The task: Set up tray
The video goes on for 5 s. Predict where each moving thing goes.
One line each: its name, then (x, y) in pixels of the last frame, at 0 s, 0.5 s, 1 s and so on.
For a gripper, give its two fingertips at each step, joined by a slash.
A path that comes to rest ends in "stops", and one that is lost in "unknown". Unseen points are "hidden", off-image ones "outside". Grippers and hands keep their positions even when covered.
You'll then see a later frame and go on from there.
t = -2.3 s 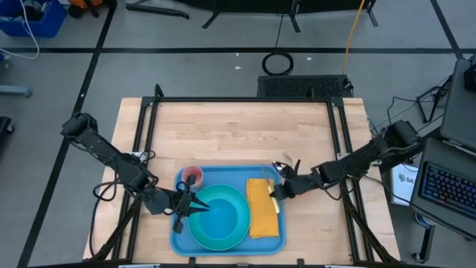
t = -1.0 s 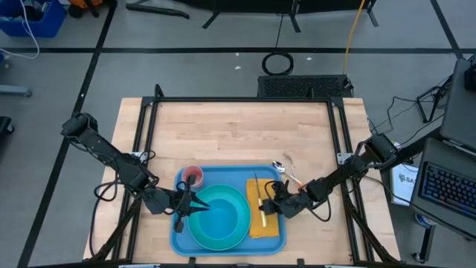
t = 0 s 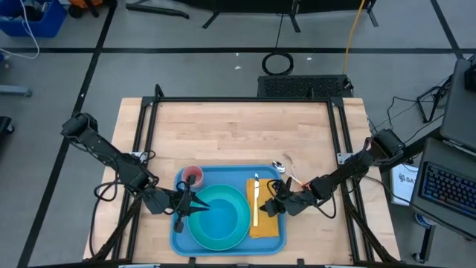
robot's right gripper: (260, 208)/(261, 207) (263, 204)/(263, 204) (285, 187)/(286, 187) (285, 184)/(286, 184) (283, 185)/(286, 181) (291, 183)/(295, 178) (294, 185)/(297, 181) (292, 180)/(295, 175) stops

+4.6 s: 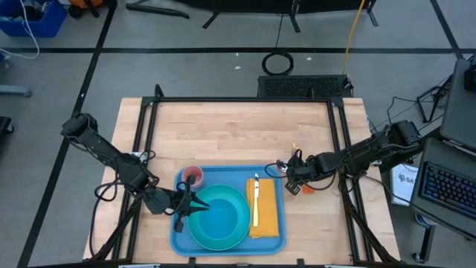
spoon with orange handle: (296, 177) (295, 179) (286, 187) (277, 195) (271, 200) (270, 199) (268, 200) (267, 201) stops
robot's right gripper: (294, 178)/(295, 178) (293, 177)/(293, 177) (281, 183)/(281, 183) (269, 197)/(269, 197) (268, 200)/(269, 200) (268, 199)/(268, 199) (266, 198)/(267, 197) (268, 201)/(268, 201) (267, 208)/(267, 208) (266, 206)/(266, 206) (263, 206)/(263, 206)

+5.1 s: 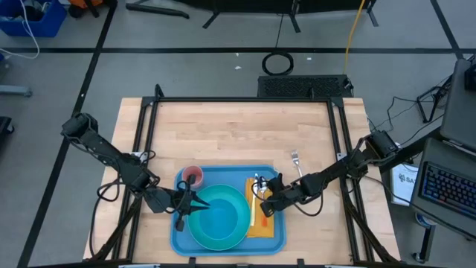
robot's right gripper: (265, 205)/(265, 205) (264, 205)/(264, 205) (265, 205)/(265, 205) (265, 204)/(265, 204) (265, 204)/(265, 204) (259, 208)/(259, 208) (259, 207)/(259, 207) (278, 190)/(278, 190) (291, 182)/(291, 182) (293, 178)/(298, 175) (298, 170)/(303, 168)

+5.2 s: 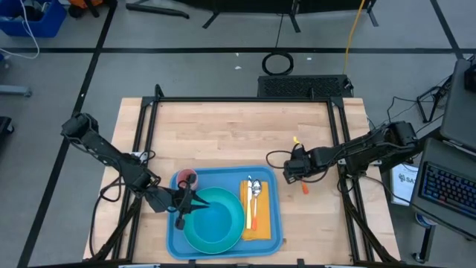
fork with orange handle: (300, 172) (300, 173) (298, 174) (283, 186) (269, 199) (269, 201) (268, 203) stops
robot's right gripper: (298, 172)/(304, 170) (298, 173)/(300, 172) (298, 173)/(298, 173) (280, 182)/(281, 182) (267, 199)/(267, 199) (268, 200)/(268, 200) (267, 203)/(267, 203) (266, 201)/(266, 201) (266, 201)/(267, 201) (265, 202)/(266, 202) (262, 203)/(264, 203)

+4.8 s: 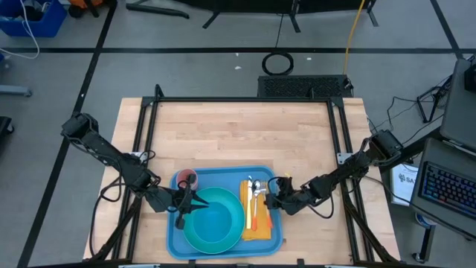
robot's right gripper: (264, 202)/(266, 202) (262, 202)/(264, 202) (263, 202)/(263, 202) (254, 206)/(254, 205) (258, 204)/(262, 201) (257, 205)/(261, 202) (260, 203)/(262, 202) (260, 203)/(260, 203) (259, 201)/(259, 201) (265, 202)/(265, 202) (264, 202)/(264, 202)

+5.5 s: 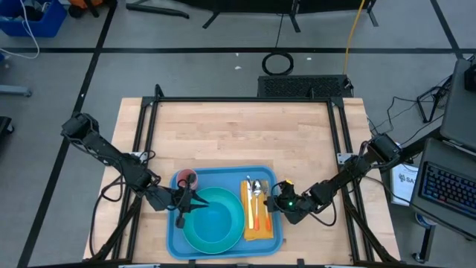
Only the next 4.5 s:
robot's left gripper: (209, 204)/(209, 206) (209, 204)/(209, 206) (209, 205)/(208, 208) (209, 205)/(208, 208) (209, 205)/(208, 208) (209, 205)/(208, 208) (209, 206)/(208, 208) (210, 205)/(210, 207) (213, 199)/(213, 200) (196, 177)/(195, 178)
robot's right gripper: (264, 202)/(264, 202) (264, 202)/(264, 202) (263, 202)/(263, 203) (264, 203)/(265, 203) (264, 204)/(267, 204) (263, 205)/(269, 206) (264, 204)/(270, 203) (265, 201)/(265, 201) (262, 185)/(262, 185) (280, 162)/(280, 162)

